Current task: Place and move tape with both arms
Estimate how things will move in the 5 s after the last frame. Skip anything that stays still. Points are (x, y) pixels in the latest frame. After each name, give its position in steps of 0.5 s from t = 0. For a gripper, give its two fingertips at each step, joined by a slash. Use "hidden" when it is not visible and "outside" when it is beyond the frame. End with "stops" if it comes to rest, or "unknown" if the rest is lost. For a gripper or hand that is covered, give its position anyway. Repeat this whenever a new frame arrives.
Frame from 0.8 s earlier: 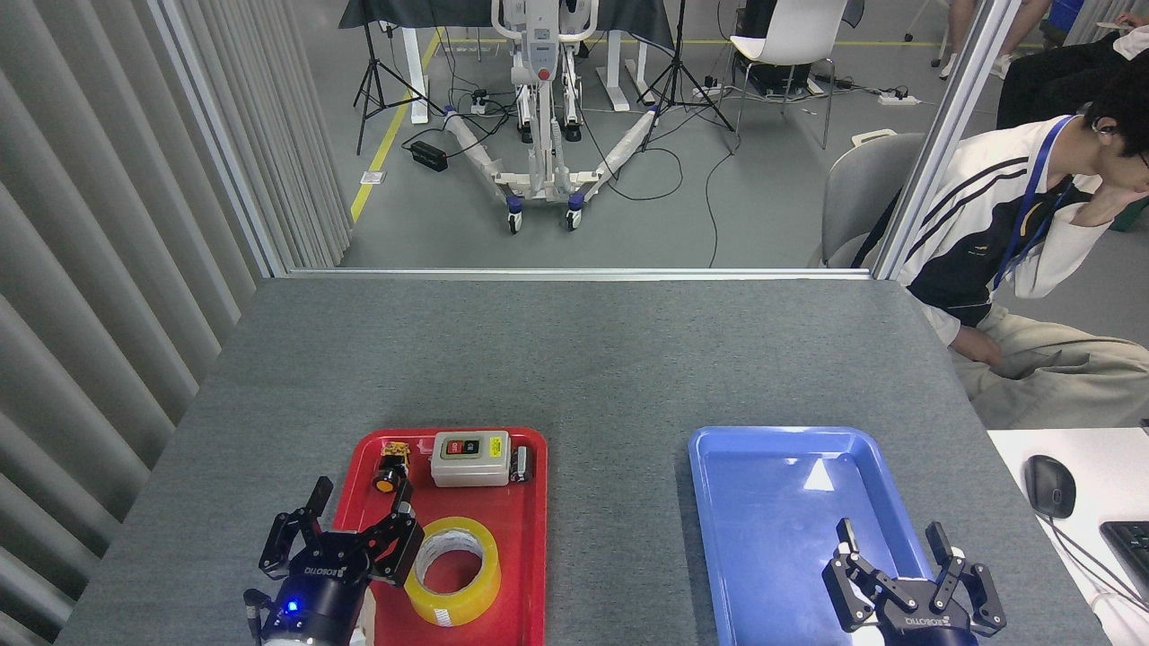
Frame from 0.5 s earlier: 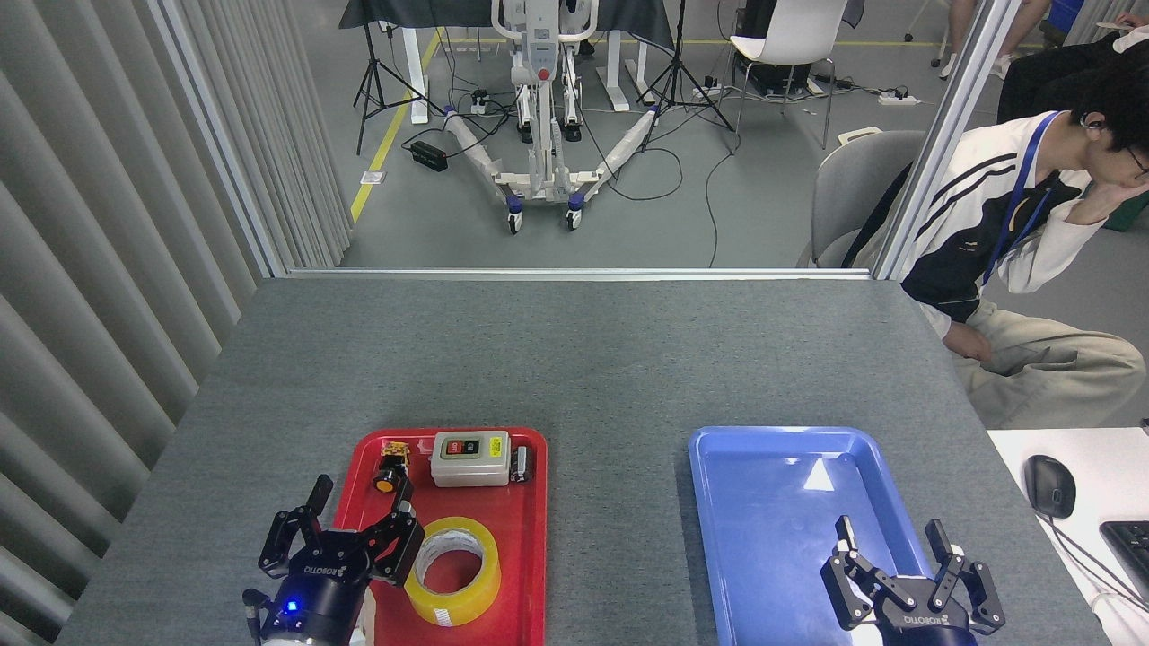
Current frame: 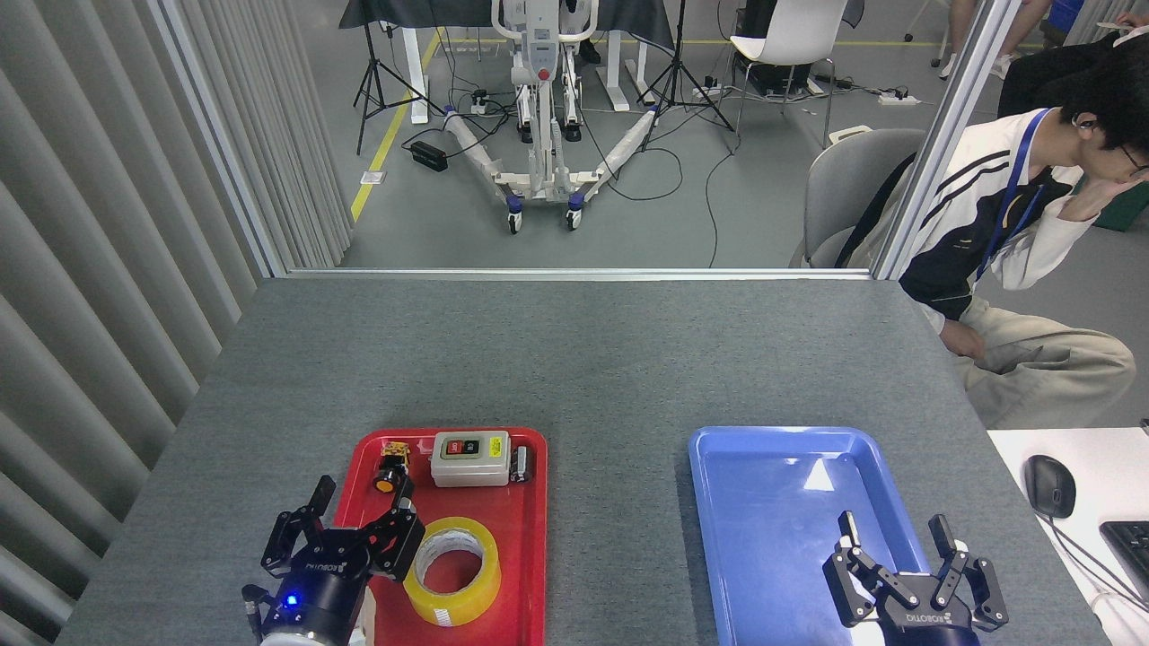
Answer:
yellow tape roll: (452, 571) (452, 571) (452, 571) (452, 571) (454, 574) (463, 569) (503, 526) (560, 471) (600, 483) (635, 510) (662, 534)
robot's left gripper: (331, 475)/(404, 475) (334, 483)/(400, 489) (378, 499)/(439, 516) (393, 527)/(452, 548) (396, 545)/(438, 561) (445, 550)/(445, 550) (483, 485)/(483, 485) (547, 453)/(547, 453) (585, 462)/(585, 462) (622, 486)/(622, 486) (594, 479)/(628, 503)
robot's right gripper: (931, 515)/(846, 513) (932, 515)/(847, 513) (931, 517)/(846, 515) (932, 519)/(846, 517) (931, 521)/(846, 518) (929, 521)/(844, 518) (915, 517)/(831, 519) (831, 511)/(768, 555) (720, 510)/(666, 568) (648, 522)/(618, 555) (615, 562)/(615, 562)

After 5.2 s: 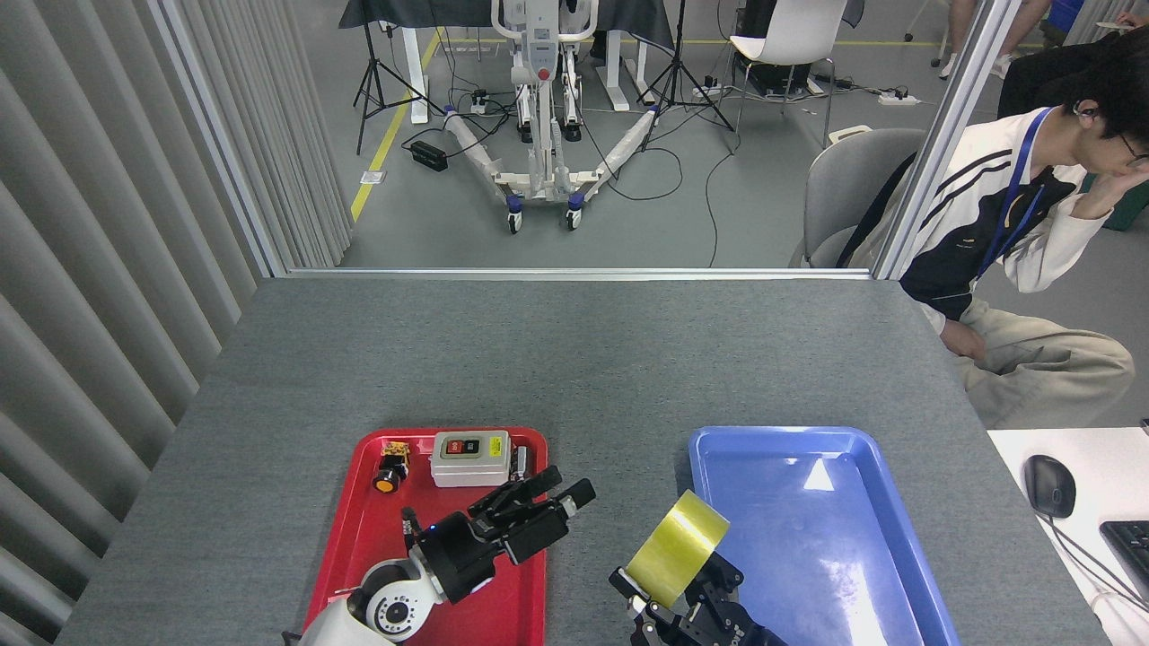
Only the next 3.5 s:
yellow tape roll: (677, 547) (805, 498) (873, 503) (833, 541) (826, 554) stops
robot's left gripper: (555, 471)/(586, 483) (436, 469)/(472, 472) (407, 461)/(450, 471) (380, 444)/(434, 454) (320, 457)/(394, 457) (322, 477)/(393, 488) (301, 469)/(377, 464) (294, 452)/(372, 453)
robot's right gripper: (619, 561)/(619, 561) (760, 482)/(760, 482) (836, 527)/(833, 529) (857, 534)/(792, 560) (878, 489)/(807, 503) (941, 470)/(860, 466) (934, 487)/(853, 483) (925, 500)/(845, 497)

